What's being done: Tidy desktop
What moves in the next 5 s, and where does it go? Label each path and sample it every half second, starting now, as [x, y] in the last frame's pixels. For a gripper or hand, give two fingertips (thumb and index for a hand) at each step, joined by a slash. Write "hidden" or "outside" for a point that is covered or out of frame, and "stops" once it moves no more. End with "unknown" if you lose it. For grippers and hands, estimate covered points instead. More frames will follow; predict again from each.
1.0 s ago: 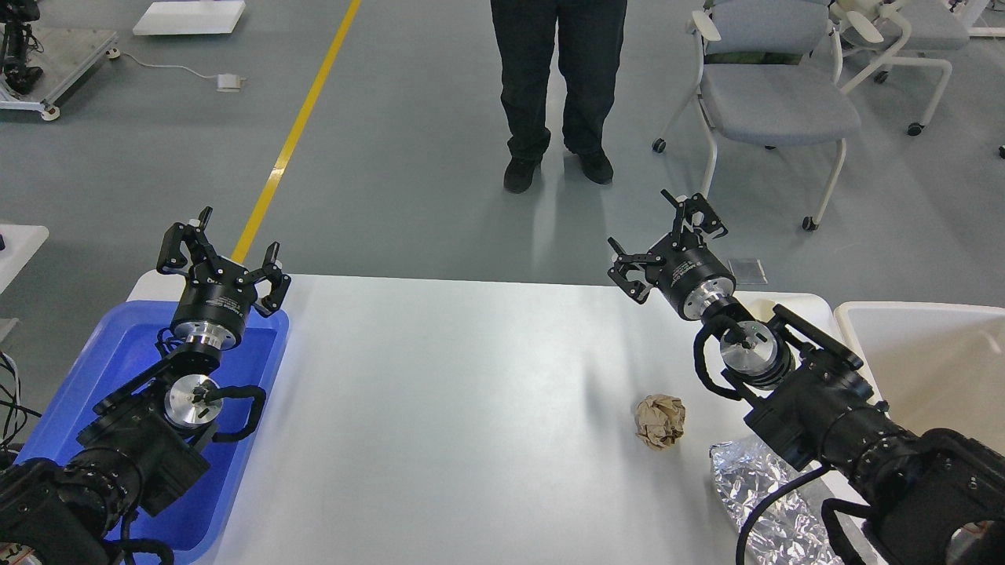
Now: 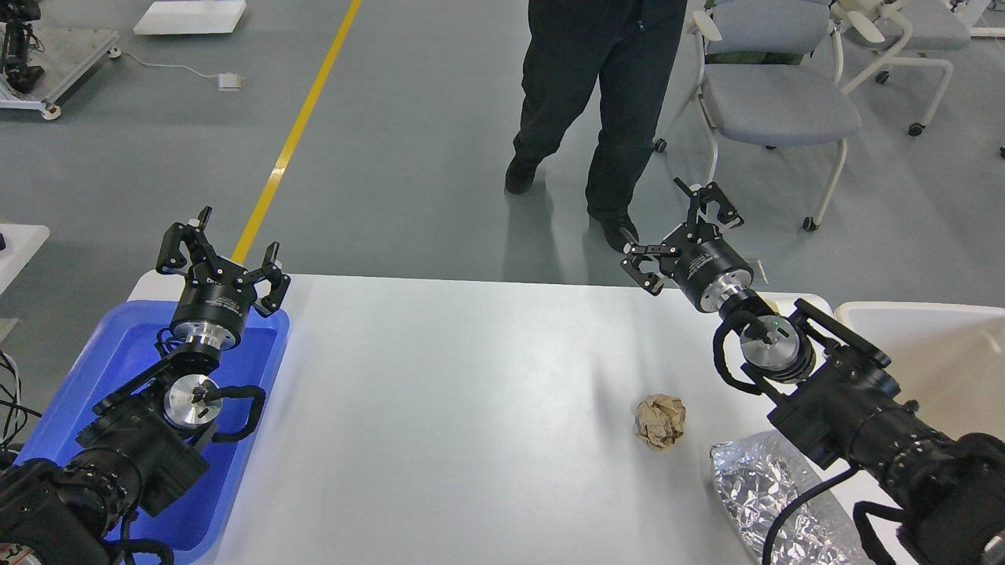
white paper cup: [785, 319] [785, 319] [785, 319] [785, 319] [785, 319] [785, 319] [804, 315] [933, 146] [985, 213] hidden hidden
colorful puzzle cube: hidden hidden hidden [575, 98] [588, 106] [592, 115] [595, 102] [623, 133] [641, 128] [699, 95] [864, 118]
hand on the left: outside outside outside [582, 103]/[558, 114] [596, 110]/[571, 121] [600, 118]/[575, 129] [603, 105]/[579, 116] [632, 136]/[607, 150] [651, 129]/[626, 144] [705, 102]/[682, 110] [853, 141]/[837, 138]
hand on the right: outside outside outside [765, 188]/[765, 209] [808, 210]/[810, 225] [848, 222]/[854, 233] [787, 293]/[798, 304] [937, 146]/[939, 157] [965, 166]/[972, 187] [925, 163]/[922, 180] outside
robot's right gripper: [684, 184]/[633, 227] [721, 147]/[674, 204] [725, 200]/[715, 261] [714, 269]/[753, 294] [741, 344]/[792, 338] [790, 419]/[844, 406] [787, 450]/[841, 442] [774, 481]/[826, 471] [776, 478]/[821, 469] [783, 484]/[808, 479] [803, 483]/[803, 483]

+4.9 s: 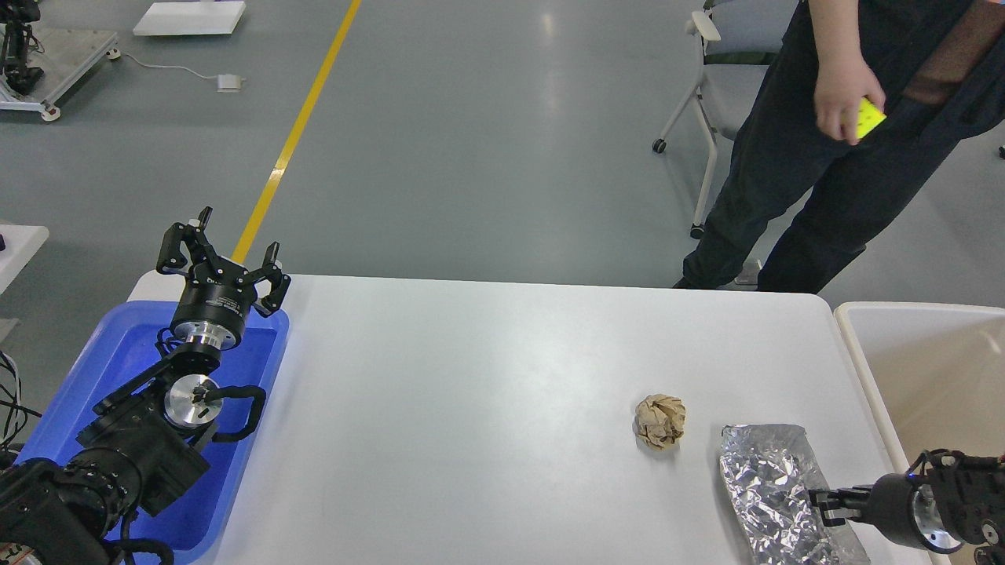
crumpled aluminum foil tray: [787, 504] [789, 462] [818, 386] [912, 303] [986, 293] [991, 320] [978, 357] [945, 400] hidden hidden hidden
robot's right gripper: [801, 484]/[801, 484] [805, 449]/[805, 449] [841, 364]/[841, 364] [927, 303]/[927, 303] outside outside outside outside outside [988, 266]/[961, 325] [875, 134]/[811, 185]

